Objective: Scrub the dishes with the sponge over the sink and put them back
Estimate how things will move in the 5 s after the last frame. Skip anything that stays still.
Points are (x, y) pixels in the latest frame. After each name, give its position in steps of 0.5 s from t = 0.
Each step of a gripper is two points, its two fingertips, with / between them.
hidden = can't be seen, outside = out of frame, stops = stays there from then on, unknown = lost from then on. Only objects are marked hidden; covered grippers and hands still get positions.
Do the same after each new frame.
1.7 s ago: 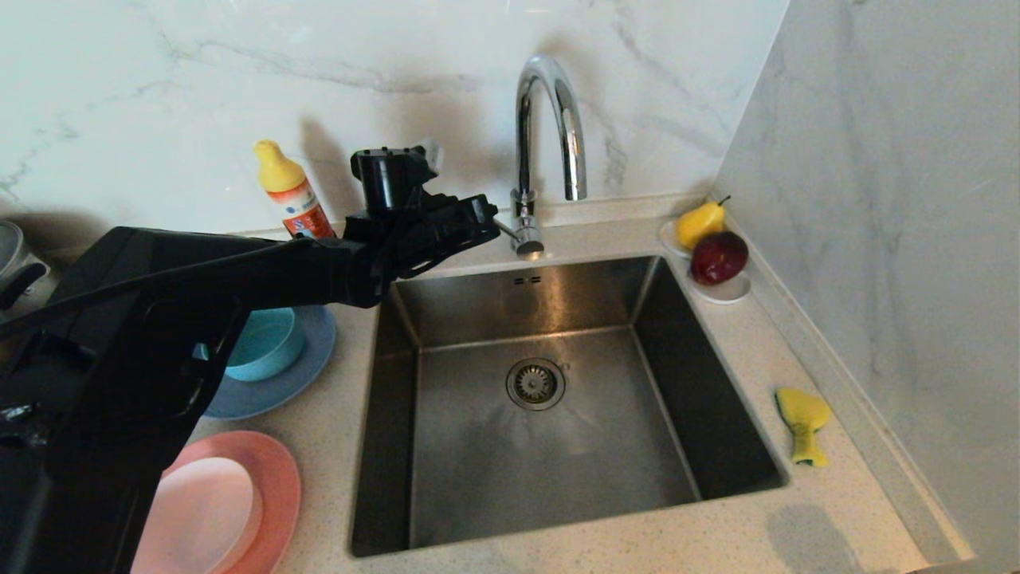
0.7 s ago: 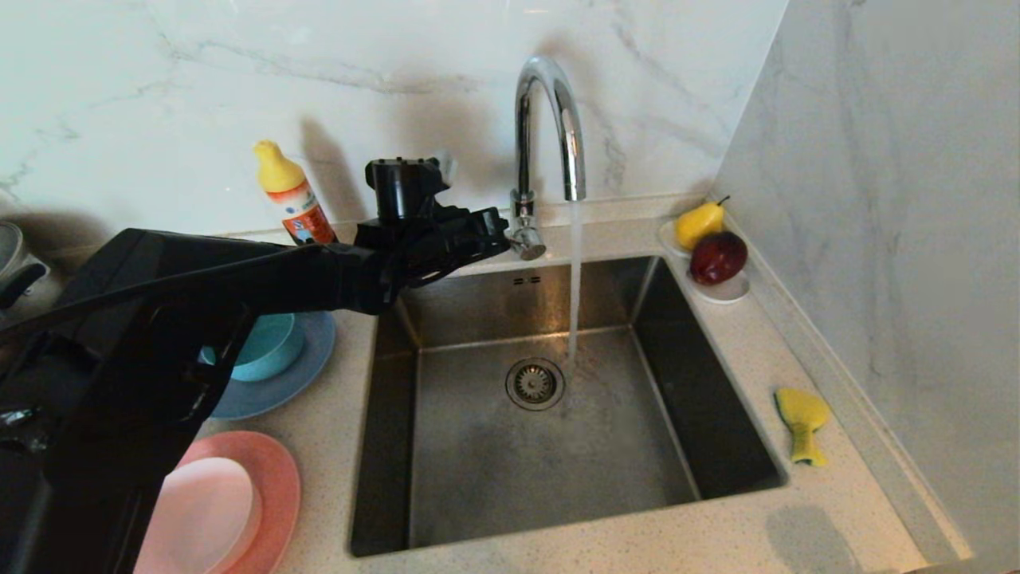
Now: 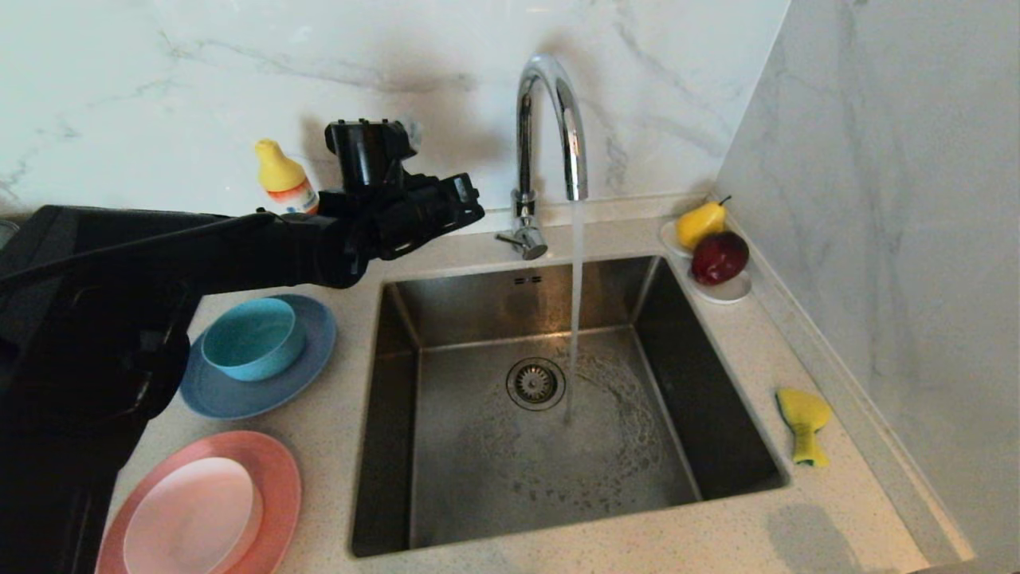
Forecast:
robot's left gripper: (471, 192)/(471, 192) (394, 97)/(395, 96) outside outside outside outside stops

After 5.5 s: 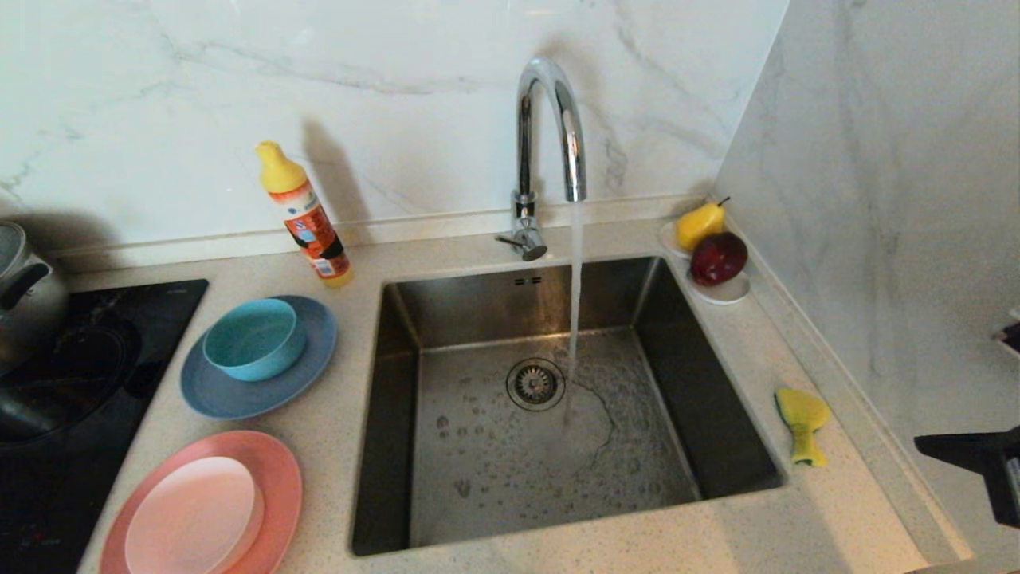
robot's right gripper: (924, 441)/(925, 441) (857, 454)/(861, 453) (814, 469)/(865, 464) (784, 450)/(855, 454) (764, 435)/(839, 445) (759, 425)/(835, 435) (775, 425)/(813, 432) (794, 432)/(796, 432) (799, 425)/(801, 425) (807, 415)/(808, 415) (796, 422)/(822, 421)

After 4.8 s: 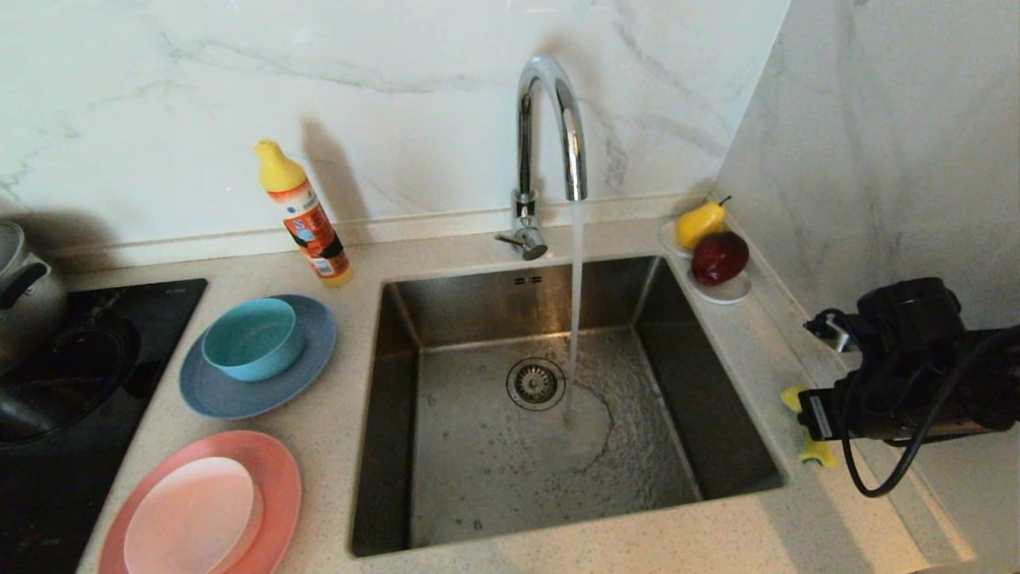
yellow and green sponge: (810, 424) (795, 429) (795, 429) (795, 429) (795, 429) (797, 428) (802, 423) (799, 426) (786, 439) (785, 458) (807, 487)
robot's right gripper: (806, 421)/(811, 421) (785, 423)/(833, 421) (779, 415)/(845, 413) (770, 428)/(845, 433) (766, 435)/(843, 442) (780, 436)/(823, 440) (802, 437)/(804, 437) (804, 422)/(806, 422) (792, 442)/(793, 441) (788, 465)/(789, 465) (809, 499)/(810, 498)

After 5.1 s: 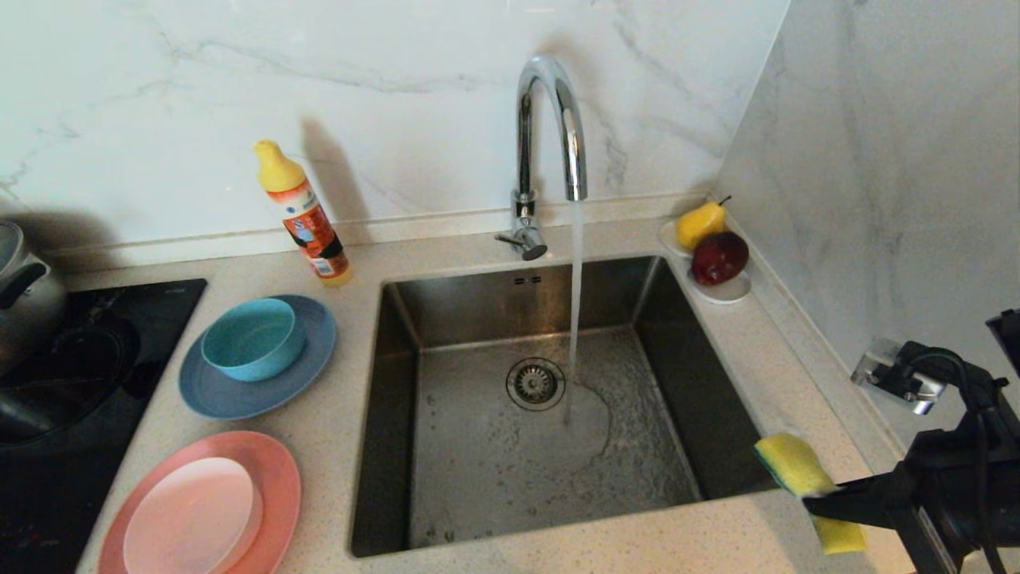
yellow and green sponge: (810, 491) (808, 498) (805, 482) (798, 480) (790, 478) (786, 475) (787, 470) (790, 475) stops
robot's left gripper: outside outside outside (128, 369)/(129, 369) (150, 396)/(192, 375) (157, 401)/(222, 361) (168, 399)/(238, 354) (180, 405)/(250, 358) (179, 378)/(252, 336) (189, 363)/(262, 330) (211, 370)/(281, 338)
robot's right gripper: (811, 500)/(812, 499) (810, 506)/(811, 505) (807, 489)/(808, 488) (790, 480)/(791, 479) (787, 485)/(788, 484) (788, 484)/(789, 483) (789, 478)/(790, 477) (790, 482)/(791, 482) stops

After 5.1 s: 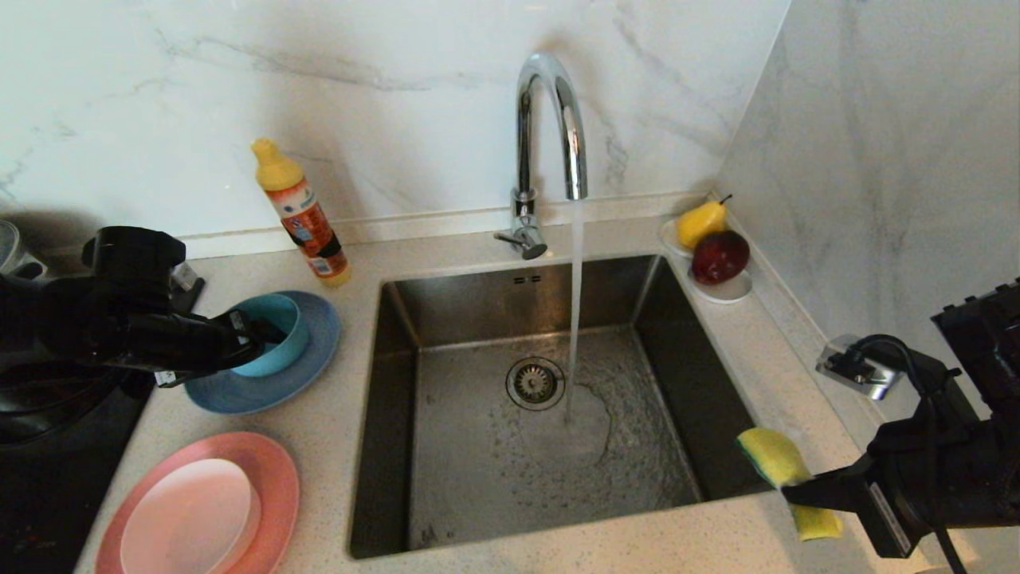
teal bowl: (260, 335) (253, 337) (229, 346) (209, 352) (213, 352) (231, 352) (232, 351) (234, 350) (230, 342) (201, 316) (173, 290)
blue plate: (261, 352) (255, 356) (231, 364) (208, 371) (213, 371) (231, 370) stops
robot's left gripper: (211, 371)/(281, 339) (188, 375)/(261, 345) (163, 381)/(239, 350) (164, 390)/(239, 358) (172, 392)/(246, 356) (191, 384)/(262, 348) (189, 380)/(260, 344) (193, 380)/(252, 350) (213, 365)/(215, 364) (188, 371)/(190, 370) (145, 321)/(147, 320)
robot's right gripper: (791, 490)/(792, 490) (791, 497)/(792, 496) (781, 495)/(782, 495) (775, 492)/(776, 492) (777, 497)/(778, 496) (777, 499)/(779, 499) (776, 499)/(777, 499) stops

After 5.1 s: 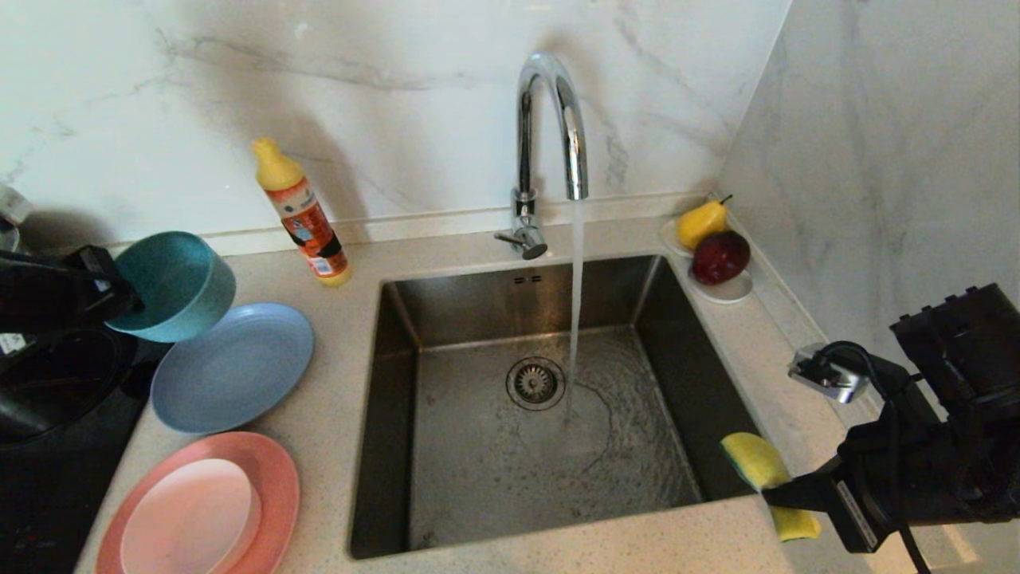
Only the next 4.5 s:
yellow and green sponge: (770, 483) (781, 478) (793, 474) (803, 470) (813, 467) (813, 467) (809, 464) (806, 467) (793, 480) (773, 490)
teal bowl: (169, 287) (292, 295) (415, 303) (513, 312) (559, 325) (571, 330) (575, 332) (562, 331) (516, 327) (475, 295)
robot's left gripper: (135, 310)/(137, 309) (188, 265)/(190, 264) (369, 296)/(371, 295) (485, 319)/(487, 318) (520, 328)/(522, 327) (530, 332)/(532, 332) (535, 333)/(537, 332) (535, 335)/(537, 334) (470, 328)/(472, 328) (434, 281)/(436, 281)
robot's right gripper: (772, 493)/(773, 493) (782, 483)/(783, 483) (792, 479)/(793, 478) (803, 478)/(804, 477) (812, 476)/(813, 475) (812, 476)/(813, 475) (808, 474)/(809, 473) (808, 472)/(809, 471) (791, 491)/(792, 490) (770, 499)/(771, 499)

